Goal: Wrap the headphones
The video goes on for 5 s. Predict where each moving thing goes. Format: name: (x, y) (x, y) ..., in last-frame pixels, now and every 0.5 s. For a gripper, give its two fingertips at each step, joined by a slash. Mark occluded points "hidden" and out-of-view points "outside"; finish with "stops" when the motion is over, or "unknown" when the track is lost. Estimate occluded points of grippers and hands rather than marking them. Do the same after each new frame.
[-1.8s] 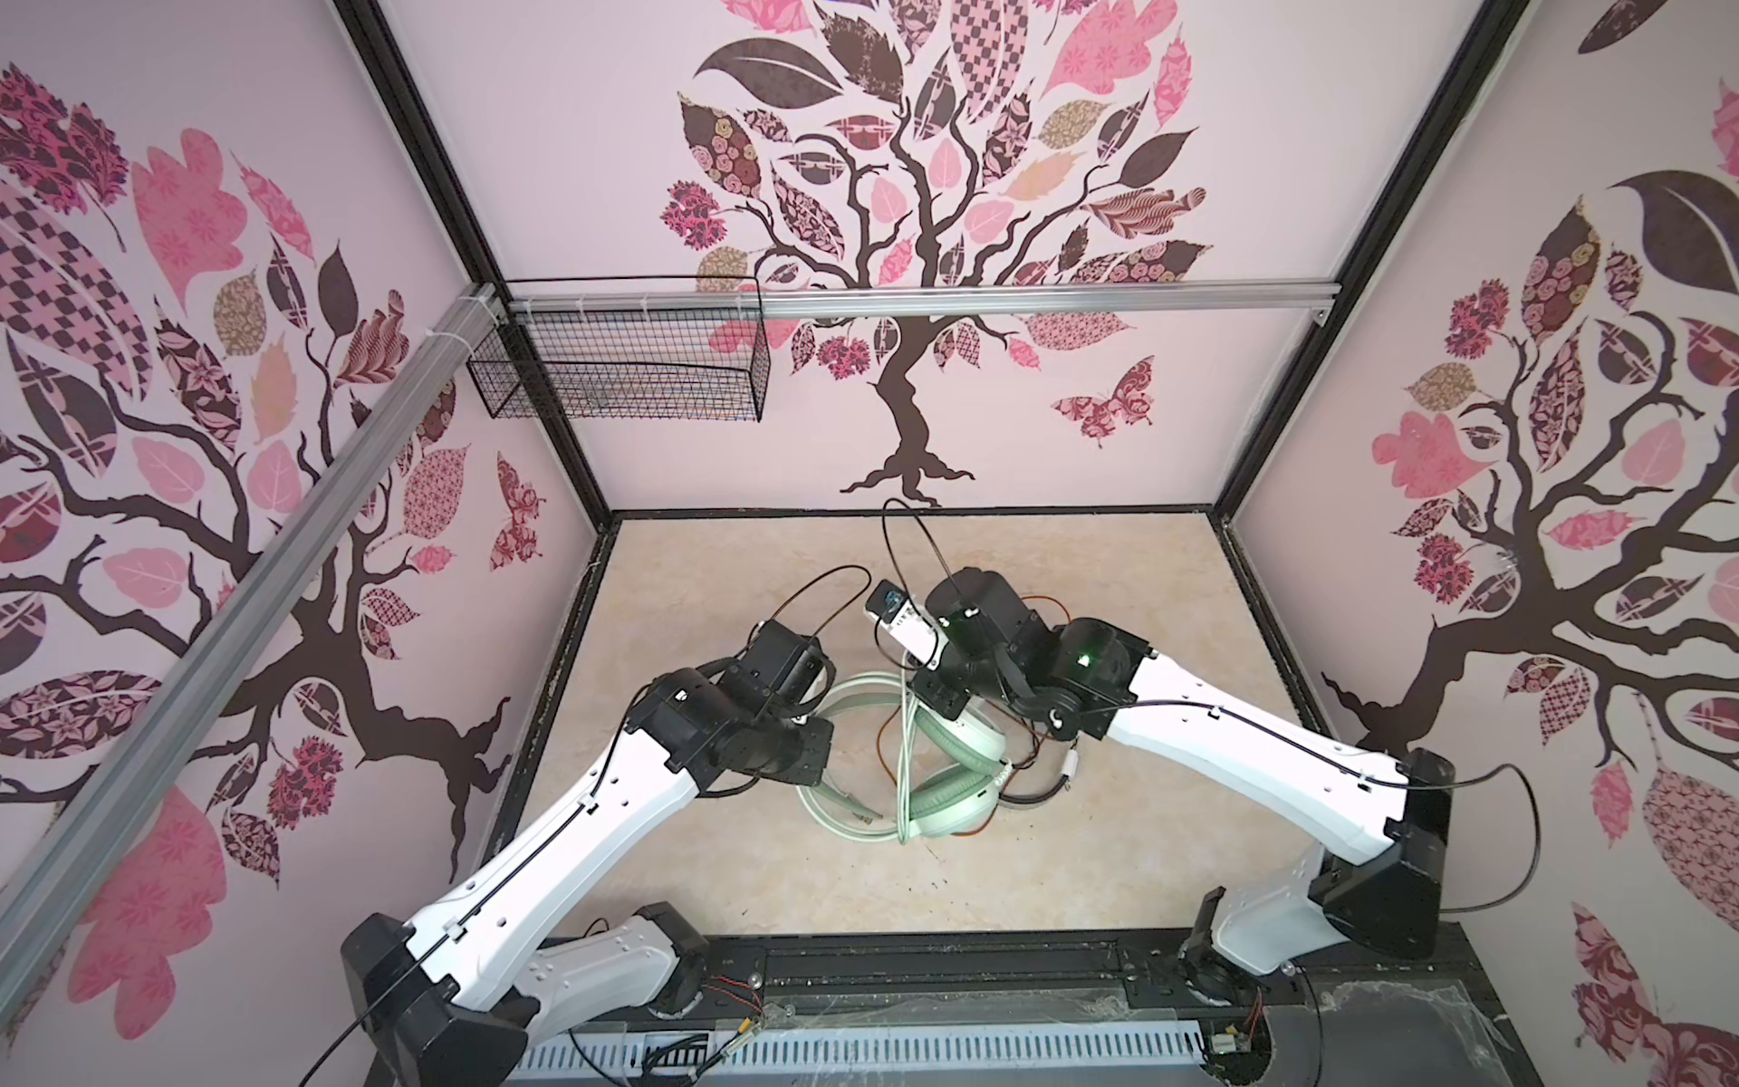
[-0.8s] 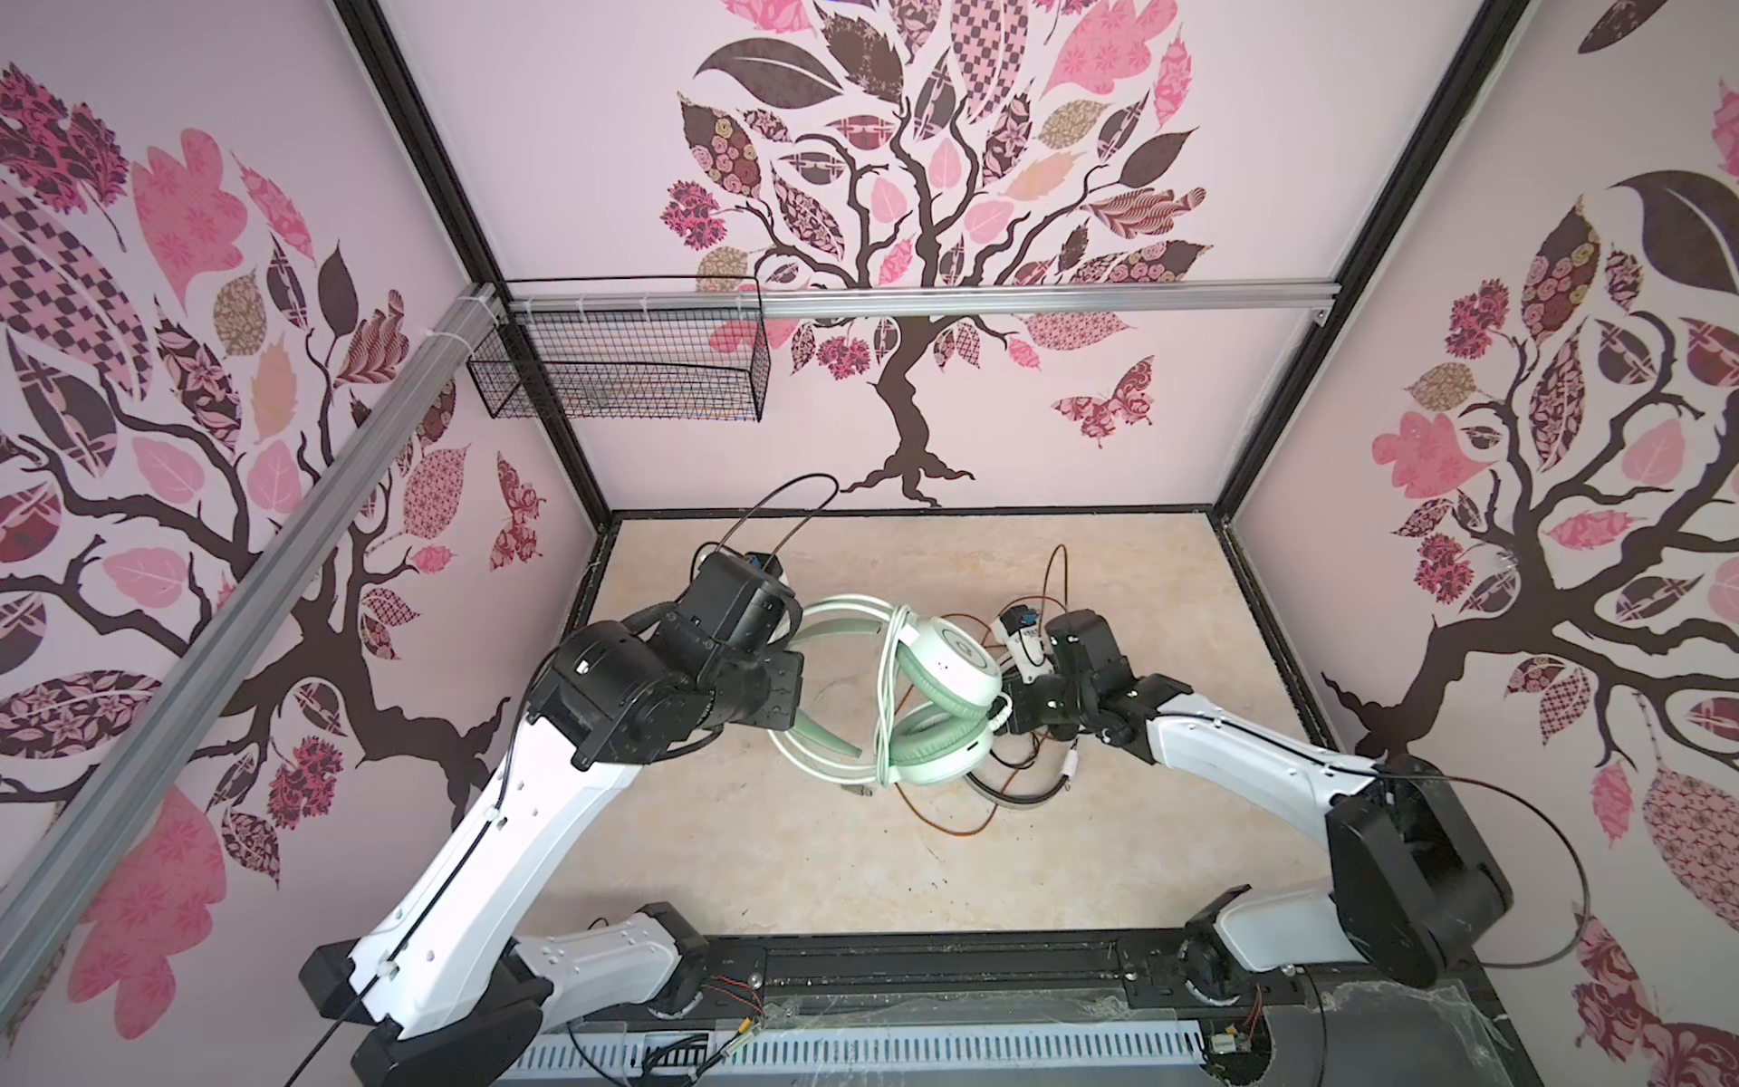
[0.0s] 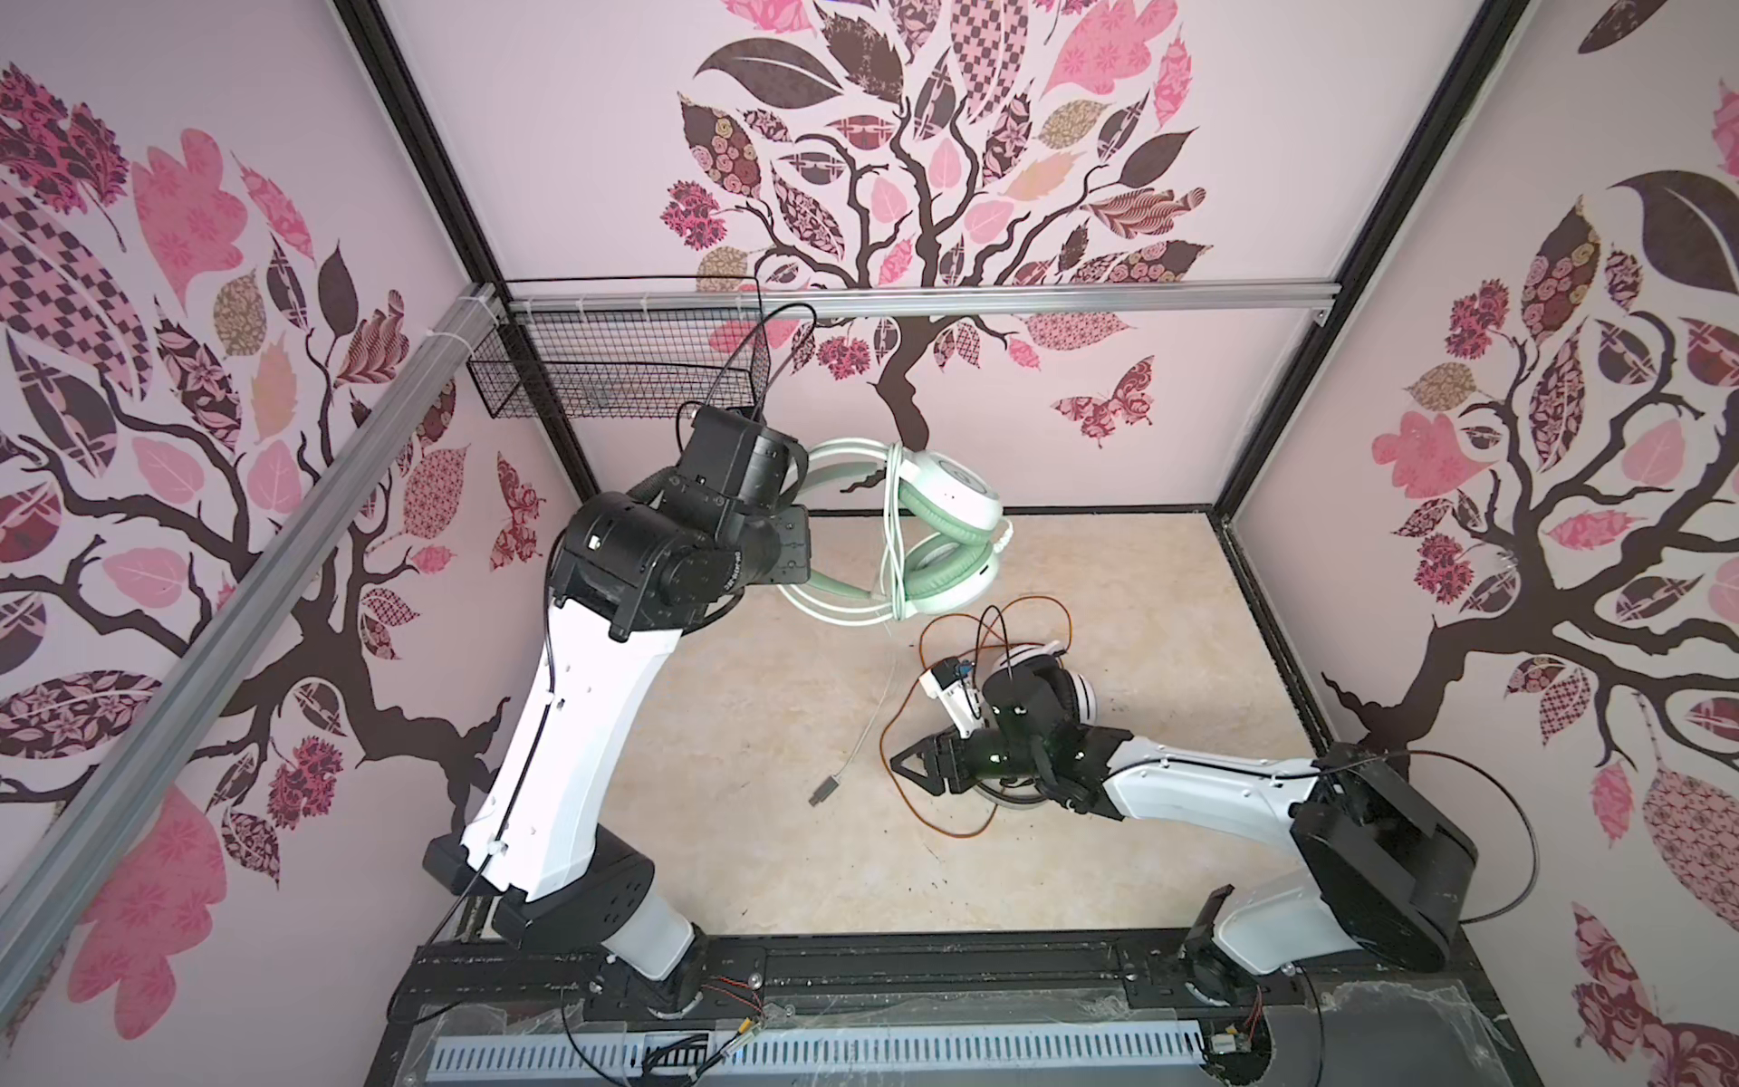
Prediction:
mint green headphones: (897, 533) (899, 489) (899, 474) (893, 464) (882, 459) (871, 453) (848, 473) (818, 509) (801, 554) (841, 634) (879, 706)
robot's left gripper: (776, 538)/(778, 538) (775, 498)/(777, 498) (779, 482)/(781, 482) (773, 479)/(775, 479) (773, 479)/(774, 479) (766, 477)/(768, 476) (687, 461)/(688, 460) (680, 513)/(682, 513) (689, 561)/(691, 560) (722, 627)/(723, 627) (796, 717)/(797, 717)
robot's right gripper: (892, 764)/(916, 751) (899, 742)/(928, 727) (897, 703)/(931, 692) (873, 719)/(898, 709) (859, 729)/(875, 721) (876, 755)/(879, 753) (917, 843)/(920, 839) (953, 891)/(956, 886) (979, 861)/(983, 854) (1014, 778)/(1019, 772) (990, 700)/(996, 693)

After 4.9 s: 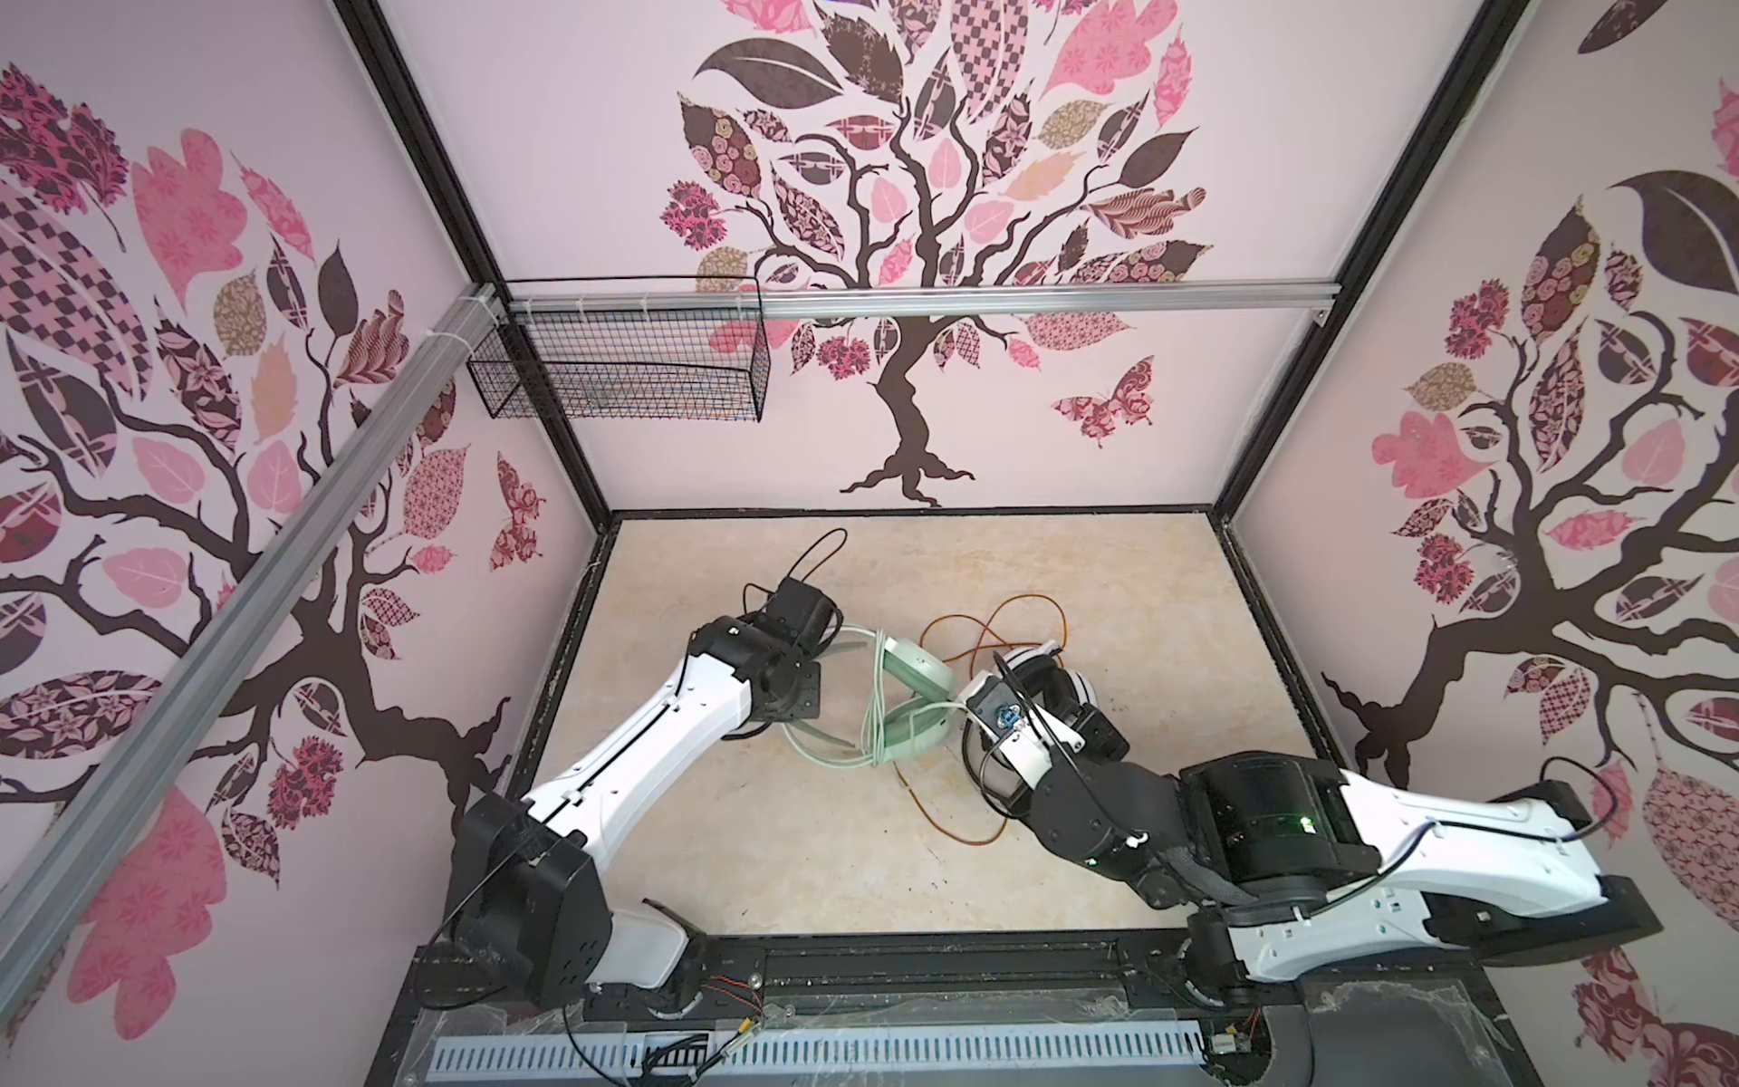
mint green headphones: (872, 698) (905, 735) (934, 777) (940, 829) (940, 831) (940, 833) (942, 829) (947, 776) (942, 720) (936, 703) (932, 702)
robot's left gripper: (784, 700)/(785, 700) (815, 761)/(816, 761) (843, 776)/(844, 776) (854, 825)/(855, 825) (857, 824)/(858, 824) (817, 811)/(818, 811) (850, 812)/(851, 812) (854, 773)/(856, 773) (842, 706)/(843, 706) stops
robot's right gripper: (993, 717)/(999, 710) (972, 668)/(978, 661) (977, 606)/(983, 601) (968, 589)/(974, 585) (944, 538)/(949, 534) (982, 625)/(987, 622) (972, 625)/(977, 622) (948, 714)/(959, 707) (963, 777)/(980, 760) (947, 767)/(962, 743) (931, 728)/(933, 721)

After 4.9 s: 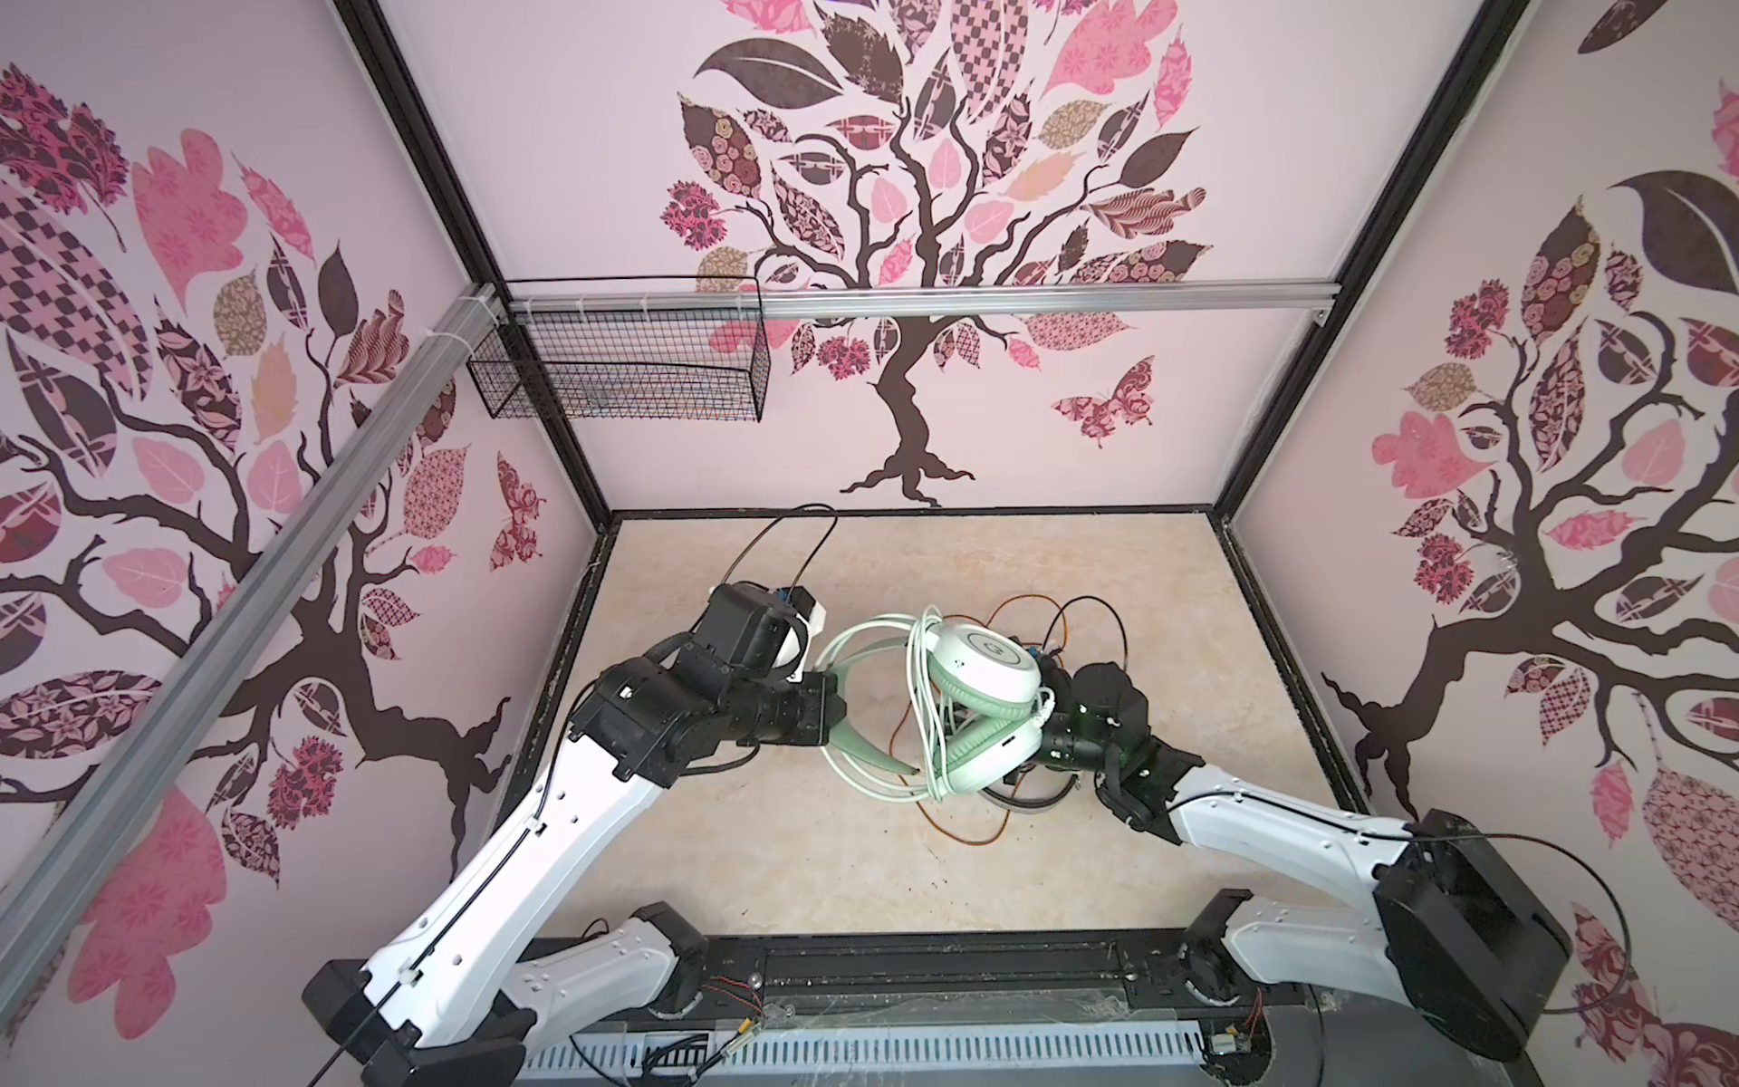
mint green headphones: (935, 707) (919, 686) (884, 658) (824, 638) (782, 634) (762, 640) (752, 650) stops
robot's left gripper: (842, 711)/(843, 711) (837, 701)/(838, 701) (795, 675)/(797, 675) (752, 670)/(753, 669) (713, 683)/(714, 682) (701, 699)/(702, 698) (697, 707)/(706, 699) (675, 708)/(717, 671) (668, 631)/(708, 594) (768, 673)/(826, 660) (790, 717)/(846, 713)
robot's right gripper: (931, 734)/(940, 713) (931, 744)/(932, 741) (921, 760)/(922, 758) (862, 731)/(863, 731) (820, 723)/(822, 722) (810, 720)/(813, 719) (806, 723)/(813, 722) (831, 746)/(848, 742) (985, 694)/(1009, 693) (1046, 699)/(1092, 707) (1051, 682)/(1110, 694)

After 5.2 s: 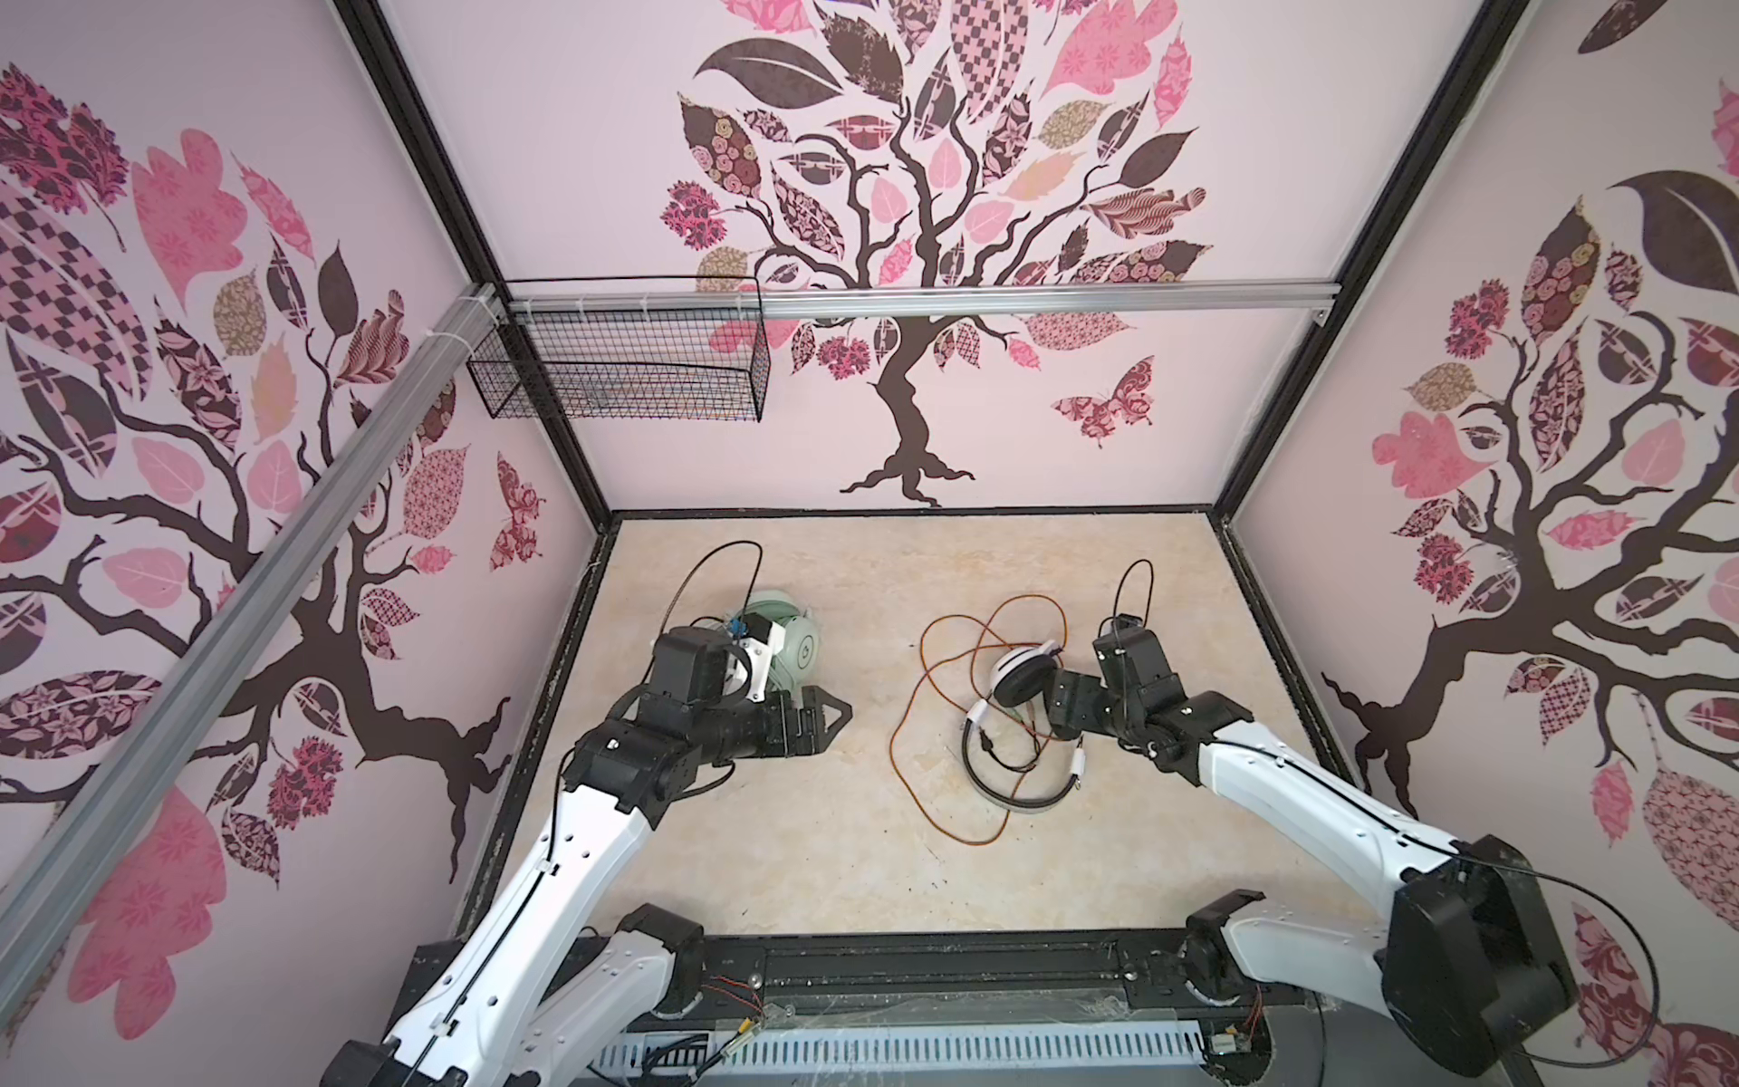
black and white headphones with orange cable: (1027, 723) (1027, 723) (1013, 720) (993, 718) (989, 717) (989, 717) (989, 717) (989, 717) (989, 717) (997, 722) (1014, 728)
robot's left gripper: (795, 718)/(850, 715) (806, 717)/(859, 716) (794, 713)/(849, 713) (790, 713)/(846, 711) (810, 739)/(870, 738) (870, 786)/(931, 775) (859, 669)/(921, 664) (783, 630)/(845, 626) (790, 635)/(851, 634) (797, 639)/(858, 638) (808, 643)/(869, 645)
robot's right gripper: (1053, 692)/(1117, 704) (1039, 701)/(1103, 701) (1021, 716)/(1080, 723) (1008, 739)/(1063, 747) (1046, 754)/(1106, 763) (1052, 776)/(1110, 784) (1039, 725)/(1101, 738) (1023, 702)/(1079, 716) (1015, 700)/(1075, 715) (1039, 709)/(1072, 720) (1069, 713)/(1095, 723)

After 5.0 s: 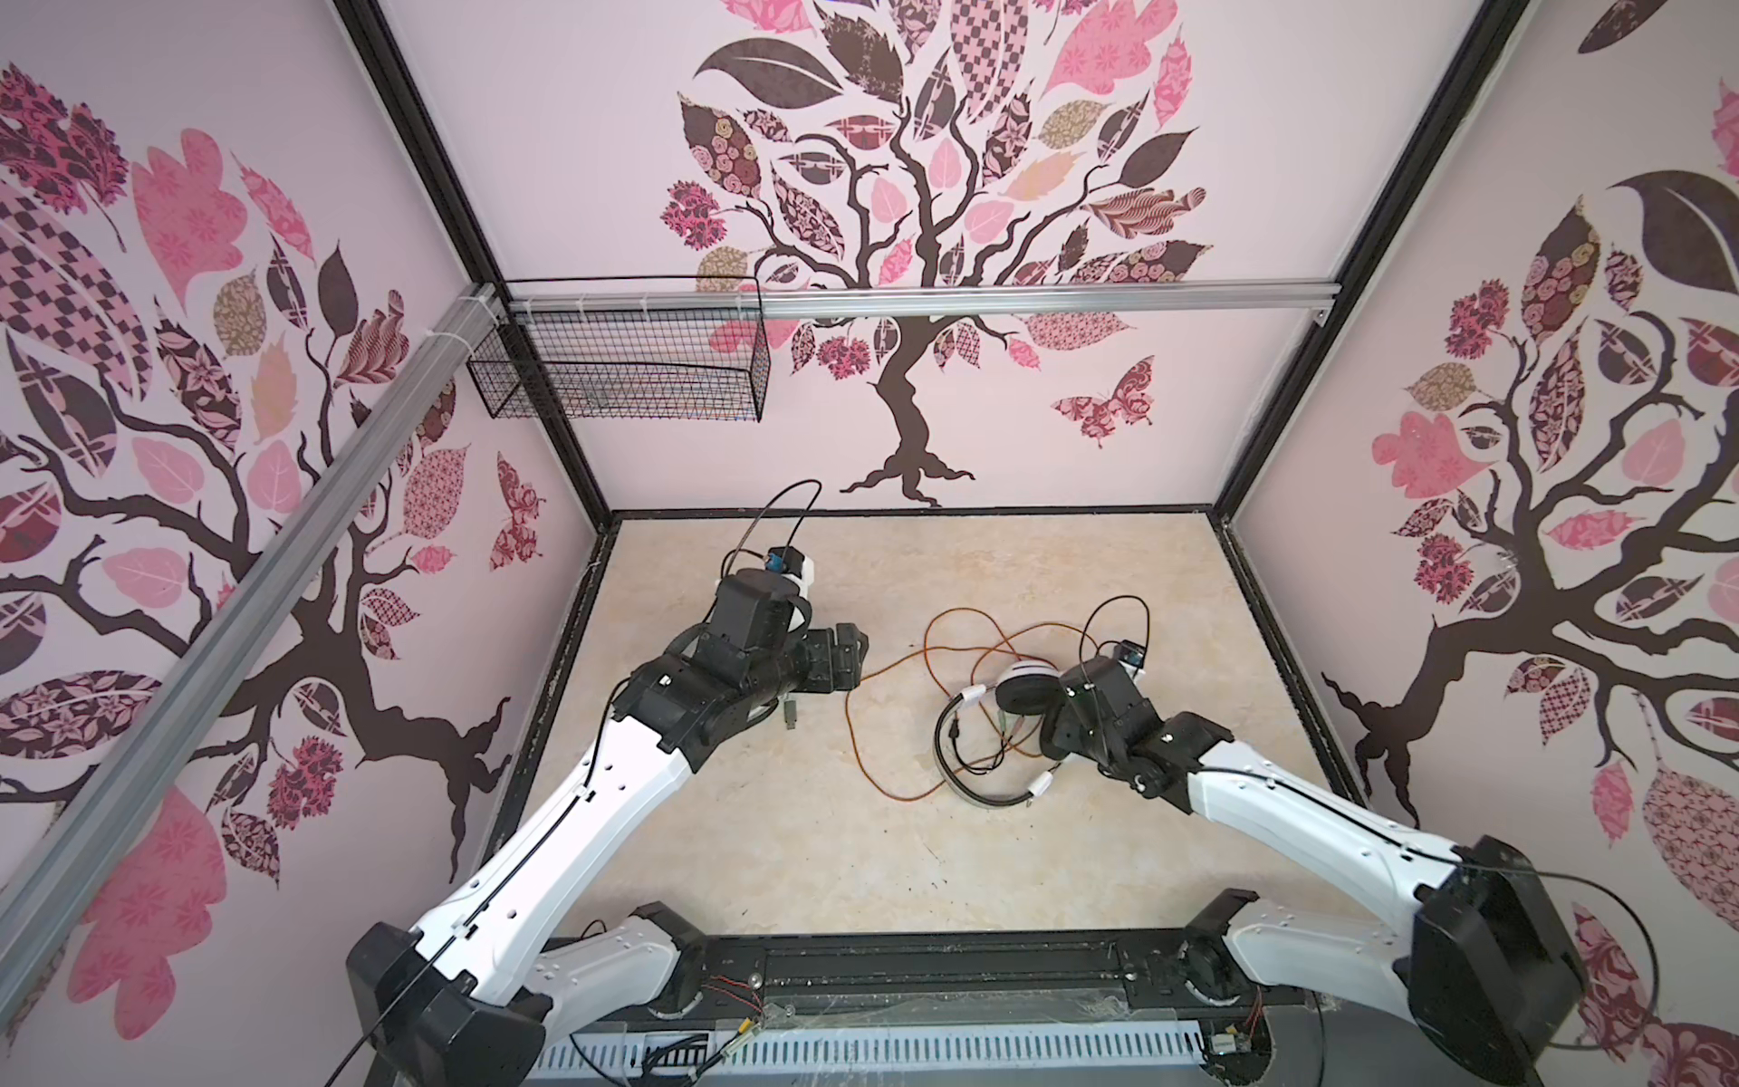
black and white headphones with orange cable: (1013, 728) (1027, 717) (1033, 715) (1034, 720) (1000, 719) (950, 751) (914, 753) stops
robot's left gripper: (806, 643)/(866, 644) (882, 716)/(938, 713) (920, 785)/(975, 765) (962, 772)/(975, 766) (914, 749)/(915, 748) (855, 750)/(857, 751) (837, 764)/(838, 764) (805, 748)/(805, 748) (811, 758)/(812, 758) (817, 762)/(818, 763) (805, 763)/(830, 764)
robot's right gripper: (1067, 714)/(1093, 724) (1079, 711)/(1102, 724) (1083, 711)/(1104, 725) (1085, 713)/(1107, 728) (1060, 707)/(1119, 709) (1037, 718)/(1086, 691) (992, 766)/(1039, 718) (1013, 741)/(1062, 712) (927, 764)/(981, 710) (911, 766)/(962, 711) (934, 745)/(956, 724)

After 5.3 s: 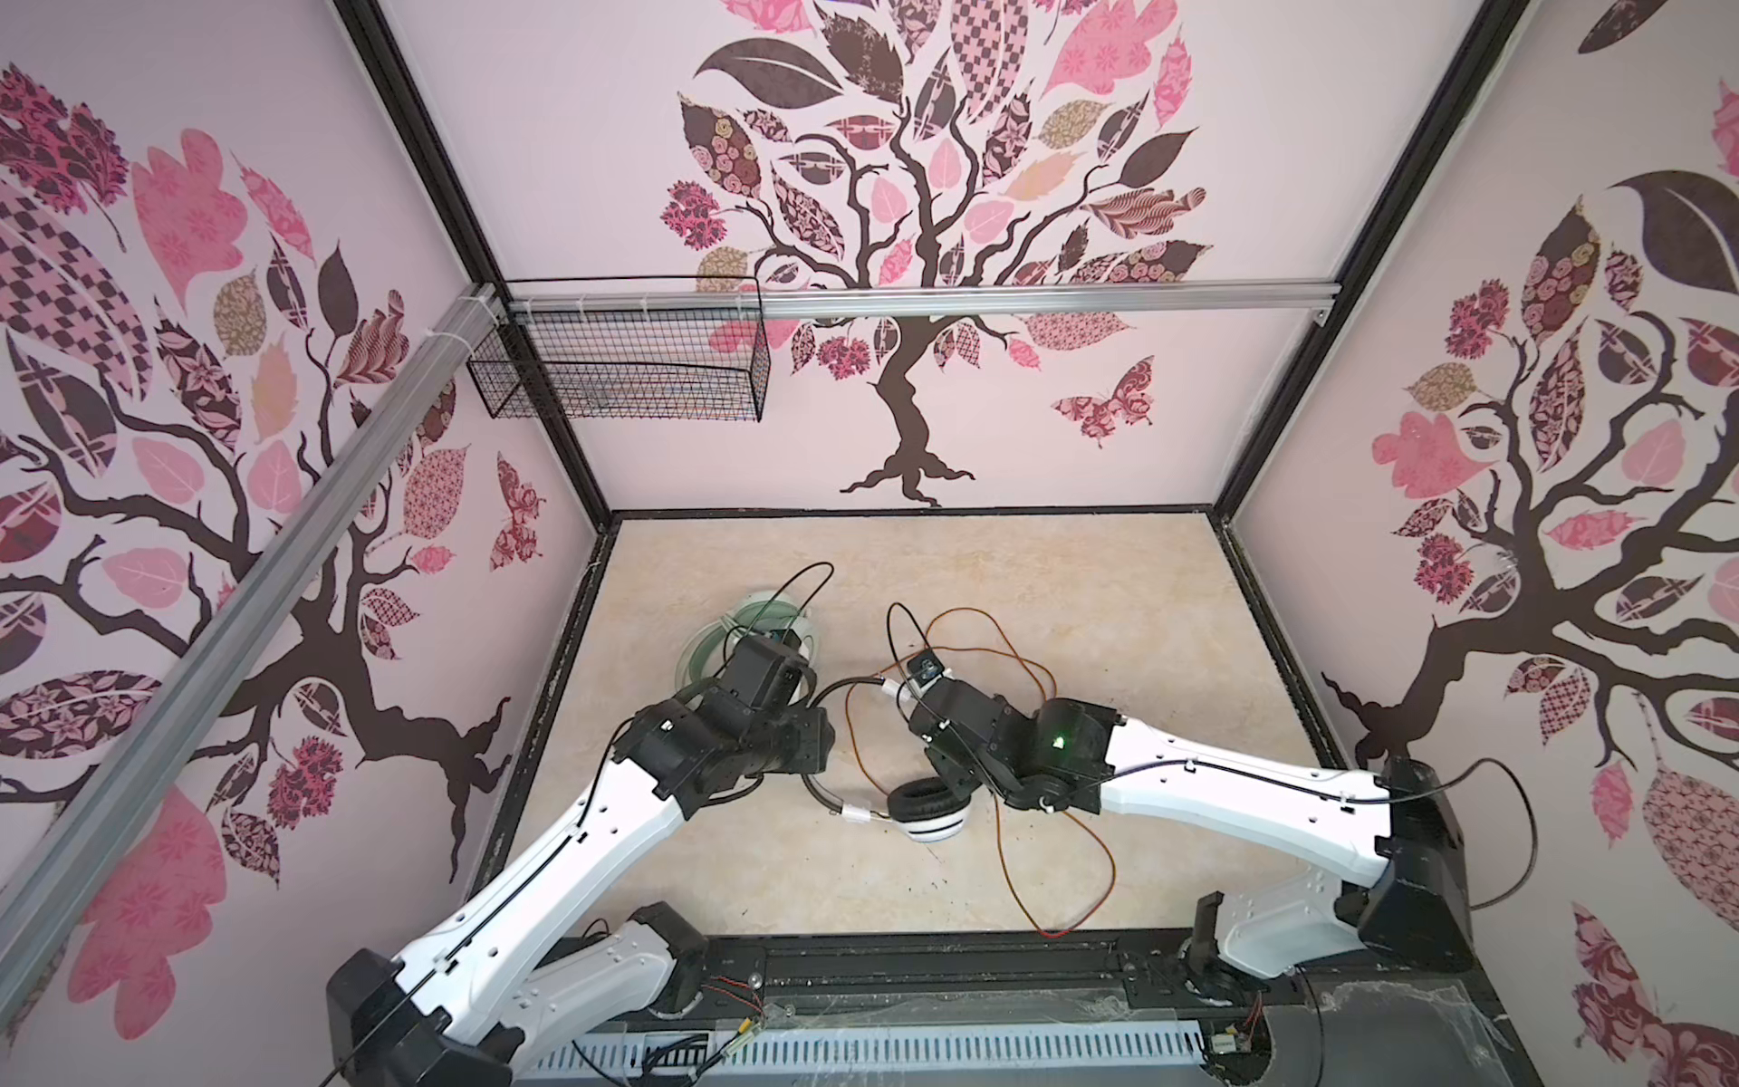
black and white headphones with orange cable: (902, 755) (901, 747) (900, 739) (899, 735) (898, 735) (884, 728) (854, 712) (824, 677) (793, 634) (792, 615) (791, 603)
robot's left gripper: (802, 738)/(833, 739) (779, 732)/(808, 730) (795, 721)/(814, 719) (791, 728)/(811, 726) (807, 736)/(808, 736) (783, 743)/(784, 743) (754, 741)/(755, 741) (732, 715)/(732, 714) (714, 696)/(715, 696) (709, 671)/(710, 670) (708, 666)/(708, 665)
robot's right gripper: (940, 738)/(963, 719) (935, 726)/(959, 708) (932, 726)/(957, 708) (938, 719)/(962, 702) (929, 724)/(970, 696) (1001, 710)/(1045, 693) (1008, 744)/(1051, 735) (990, 812)/(1026, 794) (977, 812)/(1015, 787) (945, 846)/(974, 814) (941, 838)/(964, 804)

